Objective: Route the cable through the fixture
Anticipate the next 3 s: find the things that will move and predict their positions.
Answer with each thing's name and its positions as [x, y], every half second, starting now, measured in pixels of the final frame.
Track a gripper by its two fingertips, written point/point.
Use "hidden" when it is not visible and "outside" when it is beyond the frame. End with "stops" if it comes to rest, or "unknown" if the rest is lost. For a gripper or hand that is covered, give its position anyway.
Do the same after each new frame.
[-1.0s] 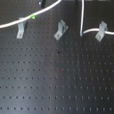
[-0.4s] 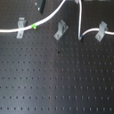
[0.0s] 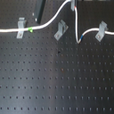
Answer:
white cable: [61, 7] [59, 6] [57, 6] [55, 7] [54, 8] [53, 10] [53, 14]
robot gripper: [73, 10]/[76, 9] [67, 13]/[69, 12] [61, 15]/[64, 14] [59, 17]/[62, 15] [57, 17]/[60, 15] [56, 19]/[59, 18] [56, 24]/[59, 22]

